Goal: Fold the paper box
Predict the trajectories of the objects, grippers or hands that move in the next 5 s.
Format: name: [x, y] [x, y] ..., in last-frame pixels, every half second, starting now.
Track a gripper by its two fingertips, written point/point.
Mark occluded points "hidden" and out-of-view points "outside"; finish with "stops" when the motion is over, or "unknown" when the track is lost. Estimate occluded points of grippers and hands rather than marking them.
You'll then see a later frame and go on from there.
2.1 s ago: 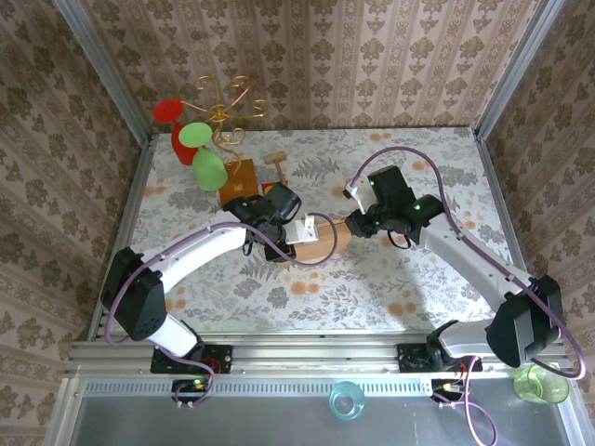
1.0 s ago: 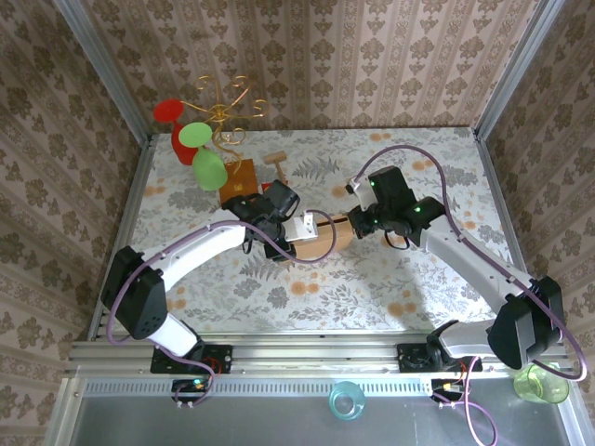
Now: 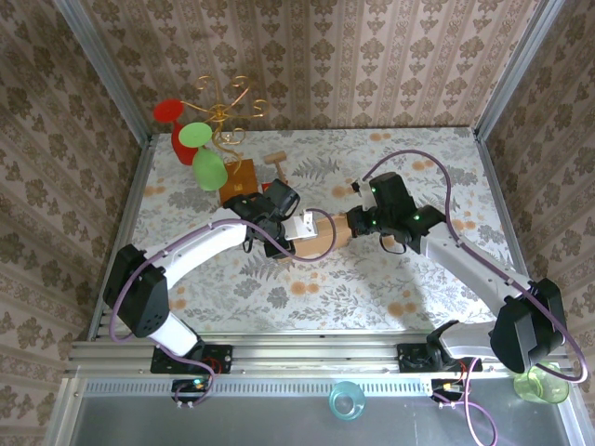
robot's left gripper: [286, 235]/[289, 249] [285, 232]/[290, 251] [280, 209]/[295, 237] [259, 225]/[274, 238] [261, 229]/[274, 239] [268, 227]/[276, 232] [269, 230]/[274, 232] stops

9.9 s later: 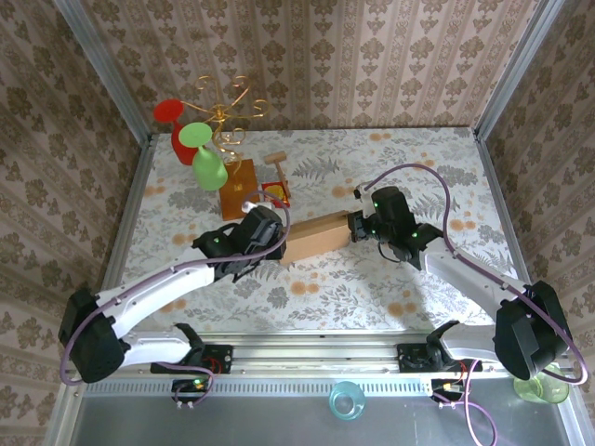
brown cardboard box: [314, 237] [314, 237] [314, 237] [314, 237] [314, 237] [314, 238] [314, 237] [314, 235] [314, 235] [317, 237] [325, 246]
robot's left gripper: [270, 240]/[280, 240] [252, 235]/[269, 228] [263, 238]/[274, 225] [272, 242]/[280, 230] [273, 240]/[279, 232] [274, 239]/[277, 234] [274, 238]/[277, 234] [275, 237]/[278, 233] [275, 237]/[278, 233] [276, 236]/[277, 234] [281, 237]/[281, 237]
robot's right gripper: [350, 217]/[350, 217] [350, 217]/[350, 217] [350, 217]/[350, 217] [350, 217]/[350, 217] [349, 217]/[349, 217] [349, 223]/[355, 221] [343, 228]/[356, 225] [347, 213]/[360, 217] [348, 211]/[358, 217] [350, 212]/[353, 214] [357, 218]/[361, 219]

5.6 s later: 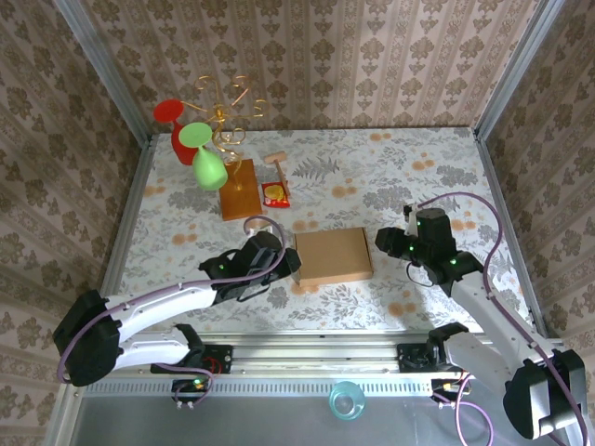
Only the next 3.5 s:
robot's left gripper: [291, 260]/[297, 258] [222, 243]/[251, 230] [163, 250]/[196, 235] [160, 227]/[193, 219] [167, 218]/[199, 213] stops
robot's right gripper: [378, 235]/[386, 237] [395, 217]/[426, 224] [416, 227]/[452, 232] [408, 212]/[442, 213] [402, 212]/[436, 210] [408, 208]/[443, 208] [411, 210]/[443, 212] [393, 202]/[424, 201]

